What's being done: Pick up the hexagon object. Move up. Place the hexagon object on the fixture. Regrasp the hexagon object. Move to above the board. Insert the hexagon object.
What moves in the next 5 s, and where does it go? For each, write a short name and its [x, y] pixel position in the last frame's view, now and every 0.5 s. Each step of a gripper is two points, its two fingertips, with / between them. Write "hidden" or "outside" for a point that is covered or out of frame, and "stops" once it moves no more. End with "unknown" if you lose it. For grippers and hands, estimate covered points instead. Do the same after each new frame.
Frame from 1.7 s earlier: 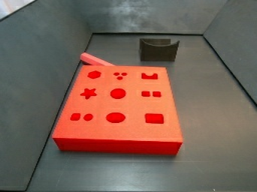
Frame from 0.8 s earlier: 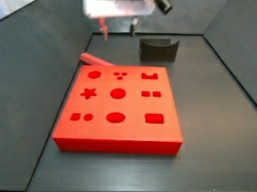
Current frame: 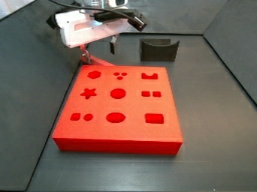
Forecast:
red hexagonal peg: [100, 63] [101, 63] [101, 62] [103, 62] [103, 59] [103, 48] [102, 33] [101, 15] [107, 6] [118, 4] [129, 3]
gripper: [113, 55]/[92, 63] [112, 60]/[92, 68] [106, 63]/[97, 66] [108, 63]/[98, 66] [107, 60]/[98, 64] [107, 49]/[97, 52] [107, 33]/[96, 36] [105, 15]/[93, 18] [111, 5]/[99, 7] [124, 3]/[112, 4] [135, 1]/[123, 2]

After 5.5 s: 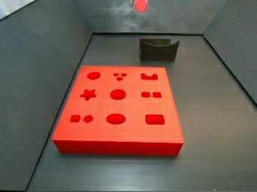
red hexagonal peg: [140, 1] [149, 1] [157, 1] [162, 9] [163, 26] [162, 38] [160, 41] stops
gripper: [146, 3]/[133, 4] [155, 5]/[143, 6] [164, 5]/[152, 5] [169, 12]/[157, 12] [167, 34]/[155, 33] [166, 45]/[155, 44] [173, 43]/[150, 43] [178, 24]/[152, 24] [184, 9]/[156, 8] outside outside

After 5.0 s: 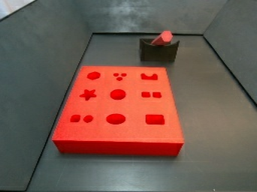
red hexagonal peg: [160, 41] [160, 41] [160, 41] [160, 41] [160, 41] [160, 41] [160, 41] [160, 41] [162, 32] [164, 17] [166, 5]
gripper: outside outside outside outside outside outside [180, 17]/[152, 17] [176, 36]/[150, 37] [169, 39]/[157, 39] [172, 18]/[159, 18] outside

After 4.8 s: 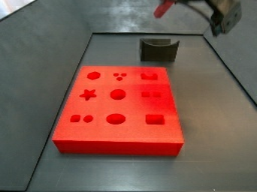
red hexagonal peg: [166, 5] hidden hidden hidden hidden hidden [114, 11] [97, 28] [85, 32] [83, 42] [85, 45]
gripper: [175, 3]/[161, 4] outside outside outside outside outside outside [106, 18]/[88, 14] [92, 16]/[76, 15] [90, 31]/[75, 30] [92, 33]/[76, 32]

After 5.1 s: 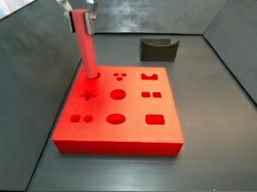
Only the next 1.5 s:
red hexagonal peg: [86, 45] [89, 51] [91, 60] [92, 65]
gripper: [93, 33]/[77, 32] [97, 38]/[82, 36] [99, 52]/[85, 50] [99, 56]/[85, 54]

